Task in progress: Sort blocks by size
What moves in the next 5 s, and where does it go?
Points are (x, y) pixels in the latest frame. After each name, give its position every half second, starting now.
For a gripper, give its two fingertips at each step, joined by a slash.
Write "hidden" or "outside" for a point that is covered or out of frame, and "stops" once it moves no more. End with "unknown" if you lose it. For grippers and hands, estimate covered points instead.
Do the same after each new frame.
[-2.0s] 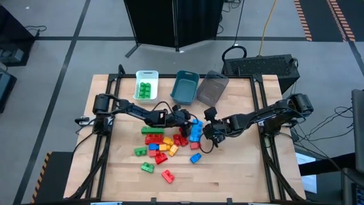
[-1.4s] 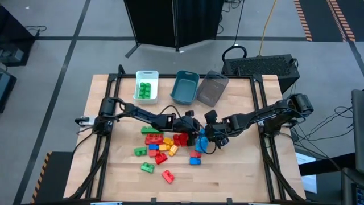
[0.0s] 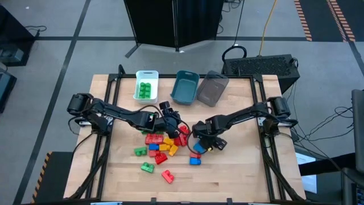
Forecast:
long blue block: (202, 145) (203, 142) (203, 129) (202, 128) (202, 129) (201, 128) (201, 126) (199, 118) (195, 112) (192, 109) (185, 100)
robot's left gripper: (178, 112)/(181, 119) (178, 114)/(180, 122) (185, 124)/(185, 132) (190, 119)/(189, 133) (195, 123)/(193, 135) (196, 122)/(194, 131) (195, 122)/(194, 127) (193, 116)/(193, 121) (186, 110)/(187, 115) (184, 108)/(186, 113) (178, 101)/(180, 105)
robot's right gripper: (211, 143)/(203, 137) (213, 145)/(208, 138) (210, 134)/(206, 128) (209, 135)/(205, 129) (207, 135)/(203, 129) (207, 135)/(203, 129) (205, 135)/(201, 128) (209, 121)/(207, 110) (214, 112)/(216, 100) (214, 115)/(216, 104) (213, 116)/(217, 105)

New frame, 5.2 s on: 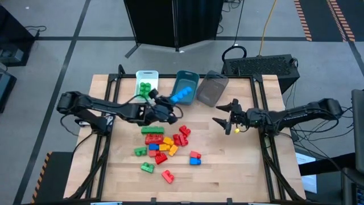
long blue block: (181, 95) (156, 82) (154, 83) (153, 85) (155, 87) (156, 89) stops
robot's left gripper: (172, 96)/(175, 100) (150, 86)/(154, 88) (146, 86)/(150, 87) (148, 90)/(151, 90) (151, 90)/(156, 90) (151, 90)/(159, 93) (156, 97)/(162, 103) (151, 109)/(156, 117) (144, 114)/(148, 122) (143, 114)/(146, 123) (140, 119)/(143, 128)
robot's right gripper: (212, 118)/(216, 108) (203, 126)/(206, 116) (195, 129)/(198, 119) (195, 130)/(198, 120) (196, 130)/(198, 120) (196, 131)/(198, 121) (190, 133)/(192, 122) (172, 131)/(175, 120) (163, 132)/(164, 121) (162, 130)/(164, 121) (161, 132)/(163, 124)

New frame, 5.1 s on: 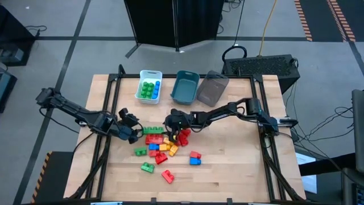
long green block: (153, 130) (156, 129) (163, 125) (164, 125) (163, 126) (165, 126) (171, 126) (170, 128) (169, 130) stops
small red block: (183, 140) (184, 140) (184, 140) (184, 140) (185, 140) (185, 140) (185, 140) (187, 141) (189, 142) stops
robot's left gripper: (139, 120)/(142, 129) (139, 124)/(142, 132) (145, 124)/(148, 133) (147, 125)/(150, 133) (147, 125)/(150, 133) (148, 125)/(151, 134) (149, 124)/(152, 133) (152, 127)/(153, 136) (153, 125)/(155, 135) (156, 124)/(157, 133) (160, 124)/(161, 133)
robot's right gripper: (162, 133)/(163, 124) (162, 136)/(163, 127) (165, 133)/(167, 124) (167, 132)/(169, 123) (169, 128)/(169, 124) (169, 127)/(169, 127) (176, 126)/(176, 126) (177, 123)/(177, 123) (180, 128)/(180, 125) (181, 135)/(180, 125) (175, 134)/(175, 124)

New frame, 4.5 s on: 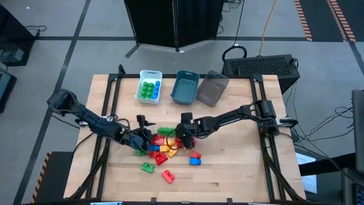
long green block: (168, 132) (167, 131) (167, 131) (168, 129) (173, 127) (174, 126) (174, 124) (175, 122) (175, 121) (174, 123) (172, 124)
robot's left gripper: (156, 124)/(157, 133) (160, 124)/(161, 133) (160, 122)/(161, 130) (161, 121)/(162, 130) (161, 121)/(163, 130) (161, 121)/(163, 130) (161, 121)/(163, 130) (161, 119)/(164, 127) (163, 119)/(166, 127) (164, 121)/(166, 129) (165, 123)/(166, 127)
robot's right gripper: (181, 135)/(180, 125) (175, 134)/(175, 124) (171, 135)/(172, 126) (175, 133)/(177, 124) (178, 128)/(181, 119) (179, 133)/(182, 124) (180, 129)/(182, 124) (183, 121)/(184, 116) (184, 122)/(184, 118) (180, 124)/(181, 120) (180, 124)/(180, 120)

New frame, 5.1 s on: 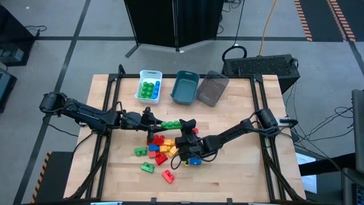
long green block: (172, 125) (164, 109) (147, 91) (143, 88) stops
long red block: (155, 140) (155, 140) (155, 140) (155, 140) (155, 140) (155, 140) (156, 140) (160, 140) (165, 141) (168, 141) (168, 141)
robot's left gripper: (165, 124)/(166, 126) (160, 110)/(161, 112) (140, 94)/(142, 95) (135, 90)/(141, 91) (143, 91)/(150, 94) (151, 101)/(155, 107) (148, 121)/(151, 128) (145, 128)/(147, 135) (151, 132)/(153, 139) (155, 133)/(158, 140) (156, 131)/(159, 138)
robot's right gripper: (180, 124)/(180, 120) (182, 124)/(187, 117) (185, 123)/(191, 116) (183, 123)/(189, 117) (183, 124)/(189, 117) (184, 134)/(187, 125) (165, 142)/(167, 133) (161, 140)/(163, 132) (169, 141)/(171, 133) (176, 142)/(178, 133) (175, 144)/(176, 135)

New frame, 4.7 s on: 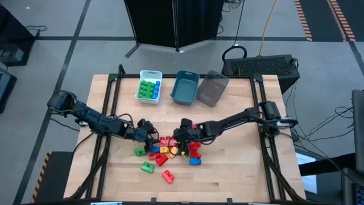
long red block: (168, 141) (168, 141) (167, 141) (167, 141) (167, 140) (167, 140) (168, 137) (171, 133) (168, 135) (167, 134) (163, 123)
small yellow block: (173, 152) (173, 153) (173, 154) (173, 156) (174, 162) (176, 170) stops
robot's left gripper: (156, 133)/(159, 140) (157, 131)/(159, 138) (157, 131)/(160, 138) (157, 130)/(160, 137) (157, 130)/(160, 137) (157, 130)/(160, 137) (157, 129)/(160, 136) (157, 128)/(159, 136) (159, 124)/(161, 135) (163, 125)/(164, 135) (165, 130)/(165, 133)
robot's right gripper: (174, 143)/(176, 134) (175, 145)/(176, 137) (172, 147)/(173, 136) (170, 147)/(172, 135) (174, 148)/(176, 136) (172, 146)/(173, 136) (173, 141)/(174, 132) (177, 134)/(178, 126) (174, 135)/(175, 128) stops

